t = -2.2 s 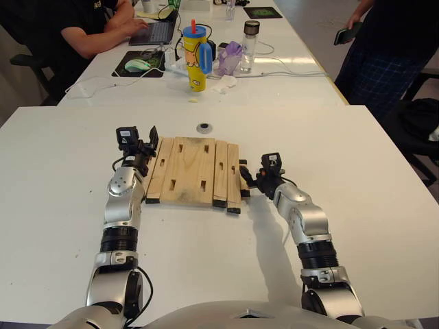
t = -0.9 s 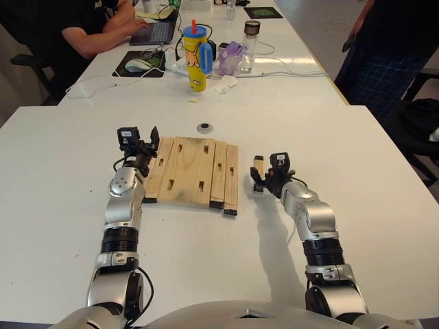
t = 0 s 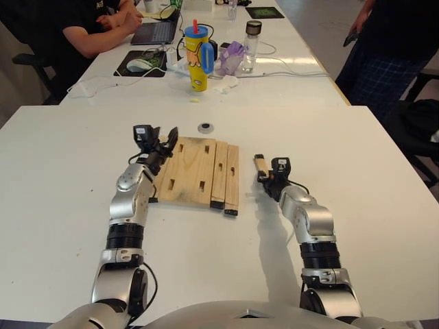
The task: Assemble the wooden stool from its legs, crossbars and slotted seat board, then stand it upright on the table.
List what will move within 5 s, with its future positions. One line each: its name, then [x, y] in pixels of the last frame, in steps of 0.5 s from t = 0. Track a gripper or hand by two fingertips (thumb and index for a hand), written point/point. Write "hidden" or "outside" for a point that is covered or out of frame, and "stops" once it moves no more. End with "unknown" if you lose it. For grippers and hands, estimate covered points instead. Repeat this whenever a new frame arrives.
short wooden crossbar: [262, 169] [228, 133] [222, 135] [223, 137] [158, 139] [143, 144] [146, 149] [143, 148] [148, 148] [153, 147] [153, 147]
left gripper: [158, 127]/[176, 127] [212, 108]/[217, 108] [213, 107]/[218, 106] [213, 112]/[217, 114] [136, 118]/[142, 120] [121, 124]/[127, 125] [126, 129]/[132, 131] [126, 126]/[132, 128] [136, 128]/[142, 130] [146, 130]/[152, 131] [138, 91]/[154, 92]
right gripper: [259, 172]/[269, 171] [224, 138]/[235, 132] [217, 141]/[230, 134] [217, 142]/[229, 135] [234, 151]/[249, 144] [237, 151]/[253, 145] [235, 149]/[251, 144] [233, 151]/[250, 145] [231, 153]/[247, 146] [229, 155]/[245, 147] [228, 156]/[244, 149]
hand of seated person (as seen in image) on the left: [138, 14]/[142, 18] [143, 25]/[148, 30] [147, 38]/[152, 44] [148, 39]/[153, 46] stops
hand of seated person (as seen in image) on the right: [104, 17]/[98, 21] [104, 14]/[99, 21] [108, 26]/[104, 32] [108, 26]/[104, 32] [108, 26]/[104, 32] [108, 26]/[104, 32] [108, 26]/[104, 32] [106, 26]/[102, 32] [103, 14]/[98, 19] [100, 2]/[95, 6] outside
standing person's hand: [357, 34]/[348, 36] [355, 33]/[346, 39] [348, 33]/[344, 32] [373, 64]/[365, 63] outside outside outside outside outside outside outside

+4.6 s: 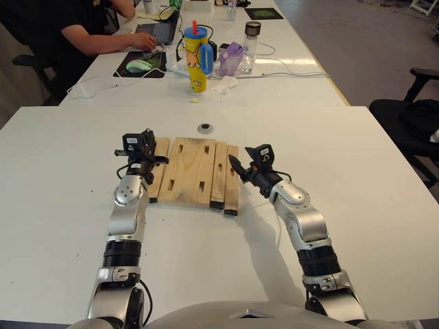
short wooden crossbar: [153, 147] [153, 147] [154, 147] [154, 147] [154, 147] [154, 147] [151, 133] [171, 120] [191, 106] [211, 93] [214, 96]
wooden stool leg: [157, 170] [157, 170] [157, 170] [157, 170] [157, 170] [157, 170] [157, 156] [185, 147] [212, 138] [239, 129] [242, 131]
left gripper: [146, 130]/[152, 131] [136, 81]/[154, 83] [128, 48]/[155, 51] [132, 83]/[157, 84] [136, 119]/[158, 118] [141, 141]/[160, 141] [145, 126]/[153, 128] [166, 112]/[173, 114] [186, 98]/[194, 100] [206, 84]/[214, 86] [177, 69]/[189, 69]
right gripper: [229, 155]/[245, 147] [227, 156]/[243, 149] [226, 157]/[242, 151] [225, 157]/[241, 150] [224, 156]/[240, 149] [223, 156]/[239, 149] [228, 149]/[245, 144] [240, 131]/[248, 130] [252, 113]/[252, 115] [265, 95]/[255, 101] [266, 99]/[259, 104]

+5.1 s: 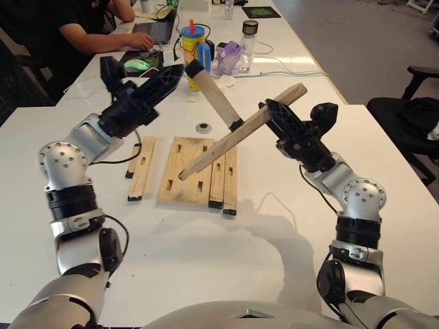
slotted wooden seat board: [189, 171] [189, 171] [189, 171] [192, 169] [198, 167] stops
short wooden crossbar: [215, 96] [217, 123] [196, 143] [186, 152] [191, 154] stops
wooden stool leg: [243, 132] [244, 145] [227, 154] [222, 155] [226, 153] stops
wooden stool leg: [219, 175] [219, 175] [219, 175] [221, 175] [228, 176] stops
wooden stool leg: [232, 180] [232, 180] [232, 180] [234, 180] [241, 180] [243, 180] [242, 180] [241, 180] [241, 180] [242, 179] [245, 175]
left gripper: [171, 66]/[184, 66] [174, 169]/[182, 180] [180, 185]/[186, 201] [183, 184]/[190, 200] [190, 182]/[199, 197] [194, 180]/[204, 194] [152, 191]/[162, 202] [112, 154]/[130, 156] [125, 150]/[141, 152] [126, 153]/[143, 154] [133, 153]/[148, 154]
right gripper: [266, 100]/[259, 104] [256, 125]/[256, 120] [227, 142]/[231, 131] [216, 148]/[219, 133] [218, 153]/[224, 135] [239, 162]/[246, 142] [259, 156]/[273, 145] [273, 143]/[291, 139] [254, 156]/[270, 151] [221, 204]/[236, 196] [225, 215]/[240, 209]

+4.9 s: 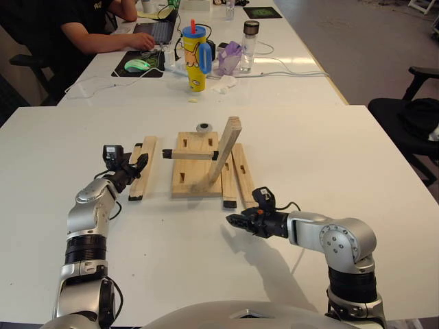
wooden stool leg: [228, 175] [228, 175] [237, 173] [239, 171] [257, 130] [266, 86] [244, 70] [214, 87] [203, 105] [184, 117] [152, 130]
wooden stool leg: [244, 177] [246, 168] [250, 157] [249, 151] stops
left gripper: [132, 152]/[147, 154] [136, 154]/[151, 155] [139, 155]/[155, 155] [142, 155]/[158, 155] [133, 131]/[149, 131] [130, 73]/[149, 73] [155, 27]/[176, 30] [189, 49]/[205, 54] [197, 58]/[207, 62] [176, 81]/[183, 85] [145, 100]/[150, 106]
right gripper: [226, 218]/[241, 212] [222, 203]/[238, 199] [235, 194]/[249, 189] [235, 183]/[248, 180] [250, 145]/[266, 144] [259, 104]/[278, 103] [250, 101]/[267, 96] [236, 139]/[250, 126] [229, 154]/[240, 138] [228, 167]/[235, 150] [223, 187]/[229, 170]
standing person's hand: outside outside outside outside outside [14, 93]/[10, 99] [21, 91]/[16, 100] [26, 100]/[21, 106] outside [15, 69]/[12, 82] [17, 72]/[16, 84]

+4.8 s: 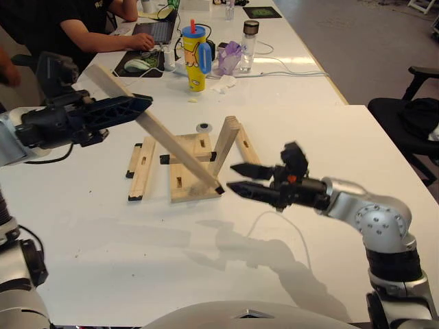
slotted wooden seat board: [193, 167] [196, 166] [199, 165] [200, 164] [200, 164] [201, 164] [203, 164] [205, 164] stops
short wooden crossbar: [189, 158] [195, 156] [202, 154] [204, 154] [204, 154] [205, 154] [208, 154] [211, 153] stops
wooden stool leg: [224, 151] [229, 147] [234, 143] [236, 142] [236, 142] [236, 142] [239, 143] [243, 143] [244, 142] [246, 141] [241, 138]
wooden stool leg: [155, 127] [147, 133] [138, 139] [149, 148] [162, 153] [166, 154] [174, 157] [180, 157] [182, 155] [183, 154] [179, 155]
left gripper: [148, 97]/[153, 101] [140, 106]/[146, 112] [133, 115]/[138, 123] [146, 126]/[152, 135] [161, 132]/[166, 143] [166, 137]/[172, 152] [177, 142]/[183, 159] [185, 142]/[192, 159] [187, 142]/[195, 157] [189, 141]/[197, 156] [184, 140]/[192, 156]
right gripper: [226, 184]/[230, 167] [219, 190]/[227, 176] [211, 196]/[224, 185] [203, 196]/[214, 188] [201, 188]/[212, 179] [201, 189]/[211, 178] [201, 190]/[212, 179] [206, 169]/[215, 161] [210, 138]/[216, 134] [202, 141]/[206, 139] [222, 173]/[226, 172]
hand of seated person (as seen in image) on the left: [150, 40]/[154, 46] [150, 40]/[154, 46] [150, 40]/[154, 46] [150, 40]/[154, 46] [150, 40]/[154, 46] [150, 40]/[154, 46] [154, 42]/[159, 48] stops

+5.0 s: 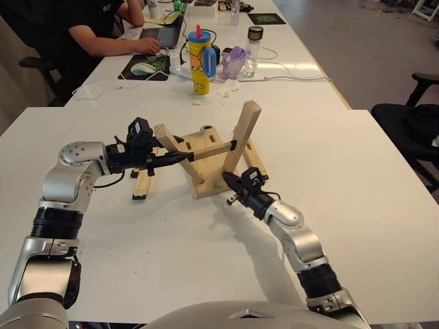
wooden stool leg: [179, 155] [179, 155] [179, 154] [179, 154] [179, 154] [180, 155] [181, 154] [177, 152] [172, 150] [174, 145] [175, 143]
left gripper: [184, 140]/[192, 156] [167, 124]/[173, 138] [151, 99]/[156, 111] [134, 37]/[145, 44] [134, 14]/[151, 17] [160, 47]/[181, 51] [141, 122]/[156, 131] [142, 122]/[152, 126] [149, 125]/[154, 126] [151, 125]/[156, 125] [149, 120]/[154, 120]
right gripper: [222, 173]/[226, 172] [217, 176]/[221, 174] [213, 178]/[216, 176] [210, 178]/[214, 176] [208, 179]/[212, 176] [208, 179]/[211, 176] [208, 189]/[211, 186] [223, 167]/[226, 164] [238, 142]/[241, 139] [248, 141]/[252, 139] [255, 120]/[260, 117]

